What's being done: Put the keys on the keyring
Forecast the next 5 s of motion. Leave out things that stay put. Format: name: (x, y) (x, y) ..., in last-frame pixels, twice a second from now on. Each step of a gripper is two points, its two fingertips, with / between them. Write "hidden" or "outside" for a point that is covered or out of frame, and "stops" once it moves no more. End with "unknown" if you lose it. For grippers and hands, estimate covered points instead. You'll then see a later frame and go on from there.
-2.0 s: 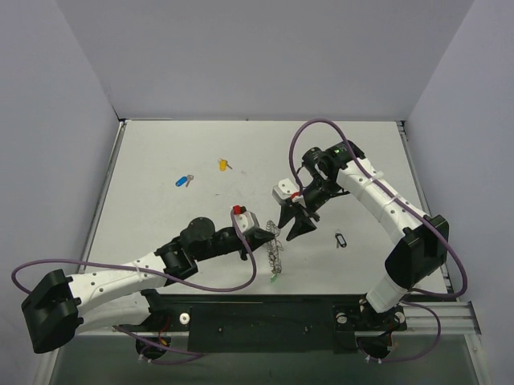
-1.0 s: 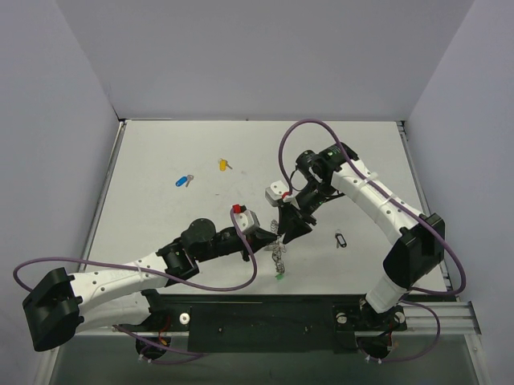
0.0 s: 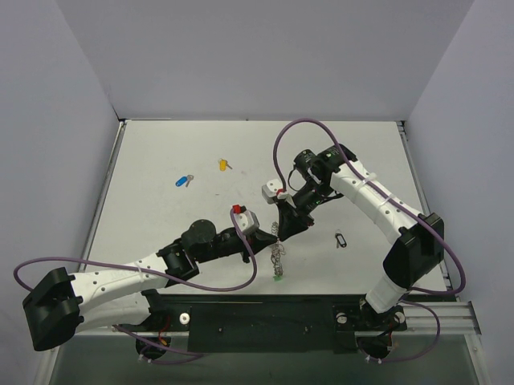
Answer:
robot's left gripper: (276, 238)/(276, 238) (276, 239)/(276, 239) (274, 240)/(274, 240) (274, 240)/(274, 240) (274, 239)/(274, 239) (273, 240)/(273, 240) (265, 229)/(265, 229) (274, 232)/(274, 232) stops
robot's right gripper: (280, 241)/(278, 238) (279, 241)/(278, 239) (278, 241)/(277, 239) (278, 241)/(276, 239) (278, 240)/(277, 238) (289, 235)/(285, 224) (317, 219)/(321, 210) (289, 230)/(287, 215) (284, 236)/(282, 225) (280, 235)/(279, 231) (280, 235)/(280, 233)

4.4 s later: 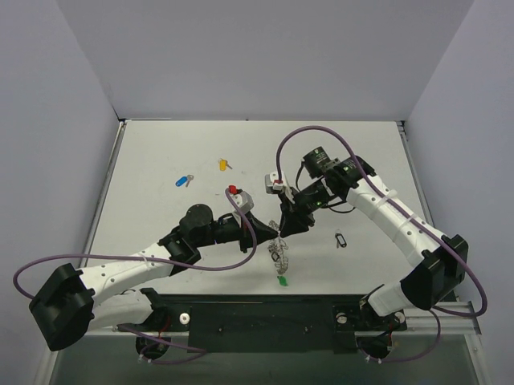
metal keyring holder with green tag: (278, 248) (278, 246) (278, 243) (278, 244) (277, 245) (277, 245) (277, 245) (276, 245) (276, 244) (275, 247) (269, 240)
robot's left gripper: (277, 234)/(277, 234) (278, 233)/(278, 233) (277, 227)/(278, 229) (275, 228)/(277, 232) (275, 230)/(277, 234) (277, 231)/(278, 234) (277, 229)/(277, 231) (277, 230)/(277, 230) (277, 230)/(277, 230) (274, 236)/(274, 236) (267, 226)/(267, 226)
robot's right gripper: (280, 236)/(279, 230) (280, 235)/(280, 233) (281, 232)/(280, 230) (281, 231)/(281, 228) (281, 231)/(280, 229) (280, 231)/(280, 229) (280, 231)/(280, 229) (280, 231)/(280, 229) (280, 231)/(280, 229) (283, 232)/(281, 220) (314, 223)/(318, 208)

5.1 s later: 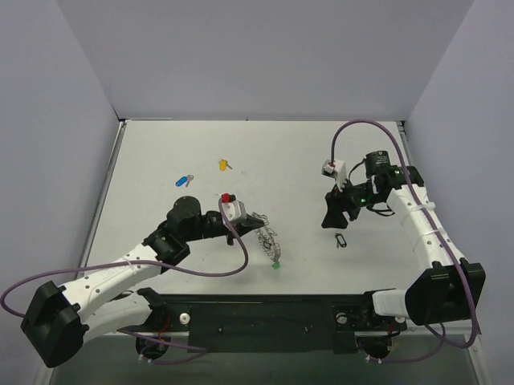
robot's right gripper: (322, 225)/(329, 213) (332, 230)/(341, 222) (336, 232)/(345, 224) (340, 233)/(349, 227) (338, 232)/(345, 230) (337, 233)/(343, 232) stops

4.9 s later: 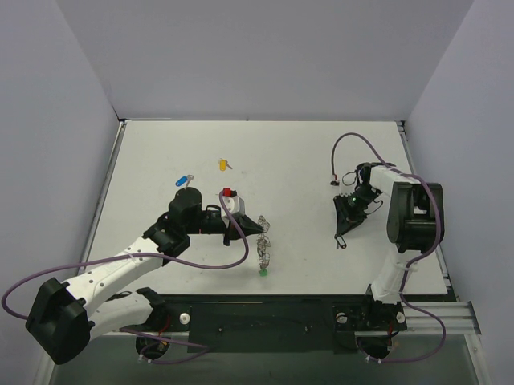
metal keyring holder with green tag: (263, 242) (263, 241) (263, 242) (263, 243) (262, 230) (262, 200) (263, 219) (263, 220) (262, 220) (262, 222) (264, 225)
key with black tag: (341, 241) (341, 241) (341, 241) (341, 241) (337, 205) (319, 199) hidden hidden hidden hidden hidden
robot's left gripper: (262, 230)/(262, 230) (262, 229)/(262, 229) (262, 230)/(262, 230) (262, 230)/(262, 230) (260, 214)/(260, 214) (259, 184)/(259, 184) (260, 204)/(260, 204) (260, 205)/(260, 205) (263, 208)/(263, 208) stops
robot's right gripper: (338, 234)/(342, 234) (338, 234)/(341, 234) (338, 234)/(340, 234) (338, 234)/(339, 234) (338, 198)/(339, 197) (319, 192)/(319, 190) (290, 205)/(291, 202) (281, 210)/(281, 207) (277, 207)/(277, 204) stops

